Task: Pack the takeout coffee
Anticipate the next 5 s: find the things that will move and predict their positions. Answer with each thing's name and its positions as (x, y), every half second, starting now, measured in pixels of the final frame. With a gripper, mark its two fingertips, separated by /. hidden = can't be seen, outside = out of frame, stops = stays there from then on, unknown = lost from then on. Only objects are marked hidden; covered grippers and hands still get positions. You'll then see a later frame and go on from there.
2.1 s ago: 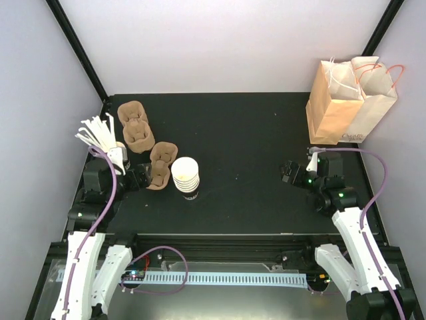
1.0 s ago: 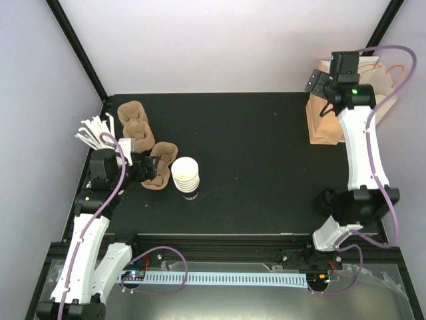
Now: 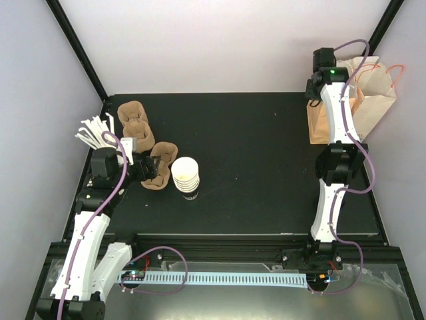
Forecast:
orange-brown paper bag: (332, 104) (298, 108) (282, 127) (266, 147) (256, 159) stops
left gripper: (161, 157)/(161, 171) (161, 157)/(161, 171) (161, 158)/(161, 171) (161, 159)/(161, 172) (162, 163)/(161, 174) (163, 171)/(162, 178) (167, 177)/(167, 181) (170, 175)/(169, 179) (169, 175)/(168, 178) stops
right gripper: (313, 90)/(316, 85) (280, 97)/(282, 93) (271, 117)/(272, 111) (263, 137)/(262, 130) (248, 165)/(245, 157) (221, 207)/(217, 198) (203, 226)/(199, 217) (192, 229)/(189, 219) (187, 224)/(193, 214) (185, 206)/(196, 199) (183, 190)/(197, 184)

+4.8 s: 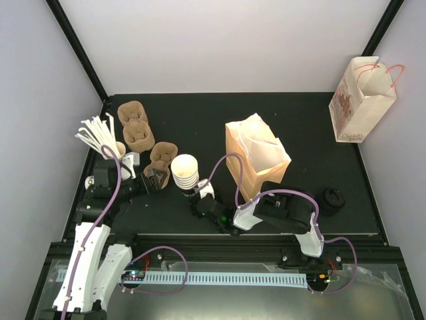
orange-brown paper bag: (256, 159) (257, 159) (259, 157) (260, 156) (260, 155) (264, 154) (261, 156) stops
stack of paper cups: (186, 175) (184, 163) (183, 149) (183, 144) stops
right gripper: (184, 194)/(198, 188) (181, 181)/(195, 175) (179, 168)/(194, 163) (182, 171)/(193, 166) (186, 185)/(190, 178) (194, 198)/(193, 191) (188, 206)/(185, 200) (181, 207)/(179, 202) (184, 206)/(182, 201) (187, 205)/(185, 200) (187, 203)/(185, 198)

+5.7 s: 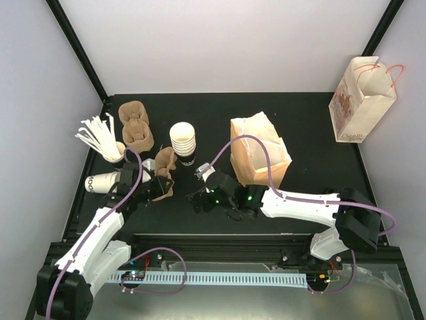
cardboard two-cup carrier: (164, 173) (173, 188) (177, 191) (179, 191) (179, 192) (180, 192) (181, 192) (181, 191) (182, 189) (187, 188) (192, 189)
left gripper: (173, 181)/(172, 183) (177, 193)/(176, 196) (180, 195)/(179, 197) (181, 195)/(180, 198) (181, 196)/(181, 198) (182, 196)/(181, 199) (183, 196)/(182, 199) (183, 196)/(182, 199) (184, 194)/(183, 201) (183, 192)/(183, 198) (184, 191)/(185, 195)
right gripper: (188, 201)/(186, 195) (186, 203)/(185, 198) (188, 206)/(187, 200) (186, 207)/(185, 201) (183, 207)/(183, 200) (180, 208)/(182, 199) (179, 211)/(182, 199) (178, 211)/(182, 201) (183, 209)/(184, 202) (186, 207)/(186, 202) (191, 205)/(190, 201)

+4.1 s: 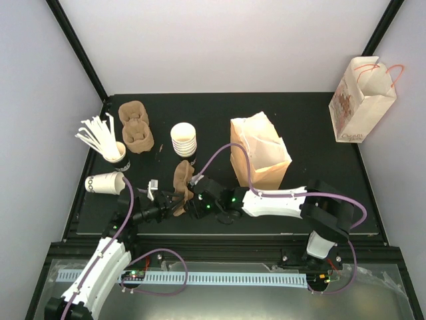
cardboard two-cup carrier: (182, 188) (189, 188) (192, 189) (191, 188) (186, 187) stops
left gripper: (184, 194)/(184, 202) (183, 191)/(183, 196) (185, 192)/(186, 196) (189, 196)/(189, 200) (186, 198)/(185, 202) (185, 200)/(184, 204) stops
right gripper: (184, 208)/(185, 202) (187, 207)/(186, 202) (193, 204)/(193, 200) (200, 202)/(200, 197) (200, 201)/(200, 196) (196, 202)/(196, 197) (193, 203)/(193, 198) (191, 203)/(191, 198) (188, 202)/(187, 197) (181, 202)/(180, 197) (181, 201)/(180, 195)

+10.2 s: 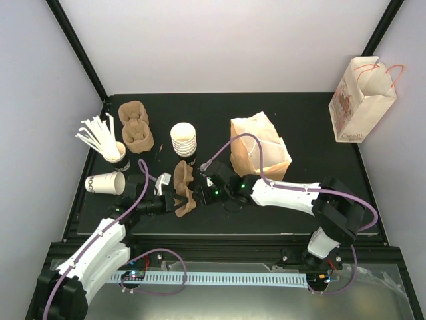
right gripper: (193, 198)/(193, 193) (195, 199)/(195, 194) (196, 199)/(196, 194) (200, 196)/(200, 191) (201, 194)/(201, 188) (198, 195)/(198, 191) (197, 196)/(197, 191) (196, 197)/(196, 192) (194, 198)/(194, 194) (194, 200)/(194, 196) (194, 201)/(194, 198)

